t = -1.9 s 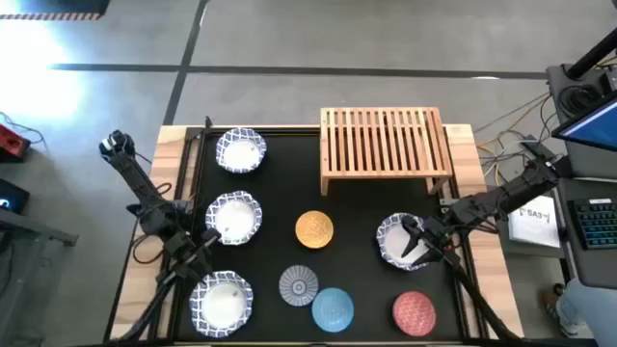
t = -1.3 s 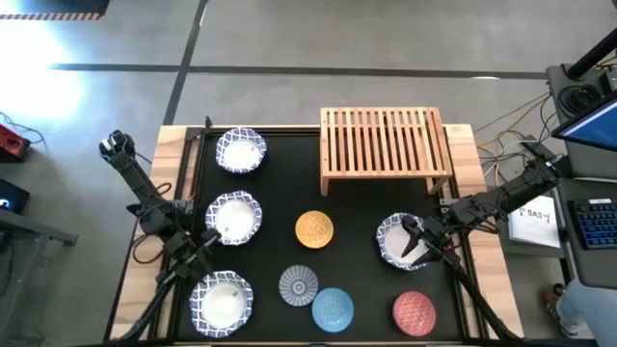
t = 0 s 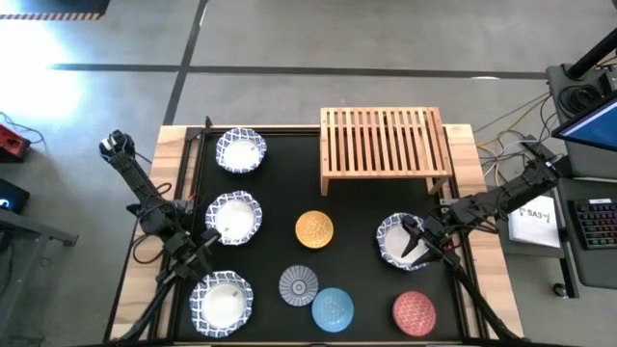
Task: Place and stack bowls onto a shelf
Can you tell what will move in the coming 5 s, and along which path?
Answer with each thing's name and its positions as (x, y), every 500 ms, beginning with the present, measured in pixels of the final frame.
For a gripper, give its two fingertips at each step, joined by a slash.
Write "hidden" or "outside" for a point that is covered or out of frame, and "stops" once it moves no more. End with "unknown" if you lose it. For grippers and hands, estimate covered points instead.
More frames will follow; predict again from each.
left gripper: (213, 276)/(202, 283) (213, 276)/(202, 283) (213, 276)/(202, 283) (213, 276)/(202, 283) (213, 276)/(202, 283) (213, 276)/(202, 283) (220, 263)/(212, 272) (227, 250)/(222, 260) (232, 240)/(230, 251) (232, 240)/(230, 251) (232, 235)/(230, 245)
right gripper: (401, 256)/(412, 265) (401, 256)/(412, 265) (401, 256)/(412, 265) (401, 256)/(412, 265) (396, 249)/(405, 258) (396, 249)/(405, 258) (393, 237)/(400, 247) (391, 226)/(395, 236) (388, 217)/(389, 227) (384, 217)/(384, 227) (381, 220)/(380, 231)

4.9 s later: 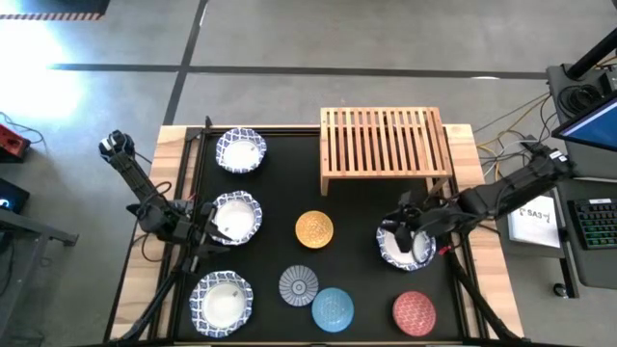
white bowl with blue patterned rim: (406, 241) (406, 241) (406, 241) (407, 240) (407, 239) (402, 240) (387, 241) (372, 233) (356, 190) (367, 163) (395, 146)
left gripper: (232, 240)/(230, 251) (230, 215)/(230, 223) (226, 195)/(228, 203) (223, 188)/(226, 196) stops
right gripper: (382, 218)/(380, 227) (379, 230)/(379, 243) (378, 238)/(378, 252) (381, 238)/(381, 251) (383, 240)/(384, 247) (380, 241)/(381, 245) (373, 241)/(375, 245) (366, 236)/(368, 239) (359, 208)/(363, 211) (366, 184)/(369, 186) (382, 161)/(384, 164)

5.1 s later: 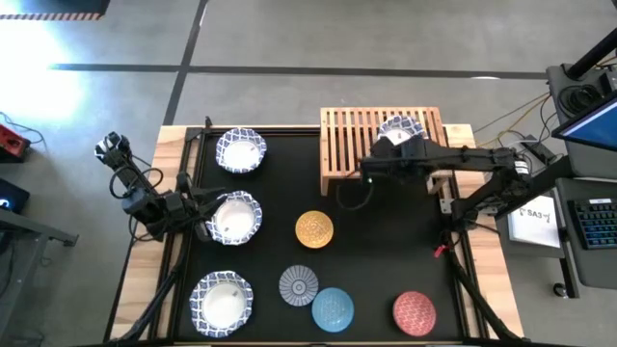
white bowl with blue patterned rim: (401, 143) (414, 131) (420, 126) (419, 129) stops
left gripper: (224, 187)/(228, 198) (224, 187)/(228, 198) (224, 187)/(228, 198) (224, 187)/(228, 198) (224, 188)/(228, 198) (225, 188)/(228, 198) (225, 189)/(228, 198) (228, 190)/(231, 199) (230, 195)/(235, 202) (231, 203)/(239, 209) (231, 211)/(243, 216)
right gripper: (385, 156)/(387, 159) (394, 140)/(396, 144) (400, 135)/(402, 139) (399, 136)/(402, 141) (399, 137)/(401, 143) (398, 138)/(401, 146) (387, 132)/(391, 147) (371, 157)/(382, 169) (366, 170)/(380, 180) (368, 169)/(383, 179) (371, 168)/(385, 178)

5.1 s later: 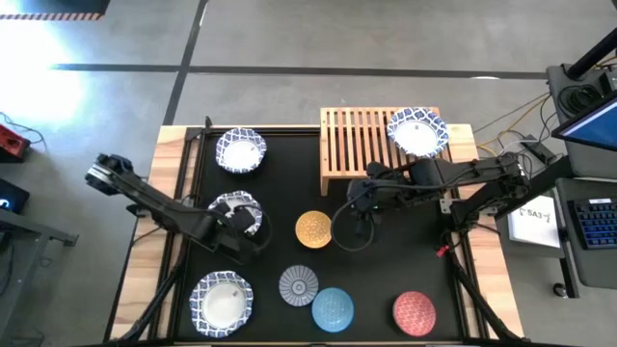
white bowl with blue patterned rim: (233, 218) (233, 217) (234, 219) (236, 221) (238, 222) (251, 222) (268, 220) (284, 219) (298, 220) stops
left gripper: (231, 212)/(244, 217) (229, 218)/(240, 226) (230, 222)/(237, 227) (232, 225)/(237, 229) (234, 228)/(237, 232) (245, 229)/(247, 234) (259, 231)/(260, 235) (273, 232)/(272, 237) (283, 235)/(282, 240) stops
right gripper: (371, 168)/(386, 177) (371, 168)/(386, 177) (371, 168)/(386, 177) (371, 168)/(386, 177) (371, 168)/(386, 177) (366, 172)/(379, 182) (359, 177)/(372, 189) (352, 182)/(364, 195) (343, 189)/(354, 202) (338, 192)/(349, 206) (336, 195)/(347, 209)

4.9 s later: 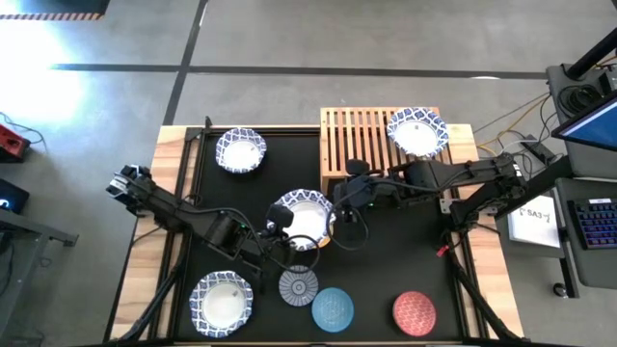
white bowl with blue patterned rim: (301, 220) (307, 226) (313, 230) (320, 226) (326, 219) (345, 189) (364, 159) (386, 131) (405, 115) (412, 116) (415, 125)
left gripper: (285, 236)/(284, 241) (290, 240)/(289, 245) (296, 243)/(295, 248) (304, 238)/(305, 246) (308, 230)/(316, 245) (313, 221)/(318, 237) (317, 213)/(320, 229) (319, 208)/(320, 225) (314, 203)/(316, 220) (306, 196)/(309, 214) (304, 196)/(307, 214)
right gripper: (336, 193)/(347, 207) (335, 202)/(345, 216) (335, 211)/(344, 223) (340, 214)/(344, 220) (347, 212)/(349, 215) (363, 191)/(366, 194) (380, 170)/(383, 173) (398, 147)/(401, 150) (408, 133)/(411, 136) (406, 132)/(409, 135) (404, 139)/(407, 142)

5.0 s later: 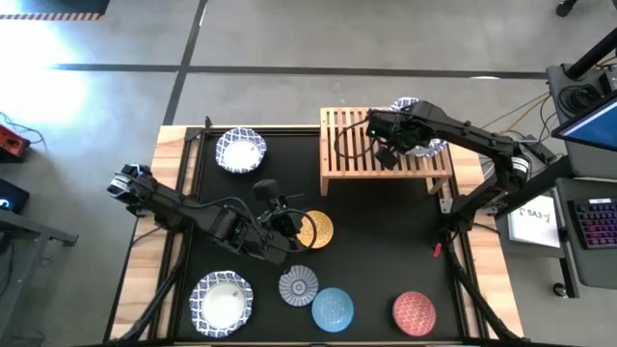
white bowl with blue patterned rim: (221, 304) (221, 304) (221, 304) (221, 304) (221, 304) (221, 304) (221, 304) (225, 294) (228, 288) stops
left gripper: (304, 196)/(307, 214) (304, 196)/(307, 214) (300, 196)/(304, 214) (299, 196)/(303, 214) (274, 205)/(281, 220) (251, 232)/(263, 243) (225, 264)/(239, 272) (216, 275)/(228, 281) (220, 271)/(227, 277) stops
right gripper: (404, 139)/(407, 142) (404, 140)/(407, 144) (403, 137)/(412, 146) (400, 128)/(412, 140) (395, 129)/(406, 140) (391, 131)/(403, 143) (388, 131)/(400, 143) stops

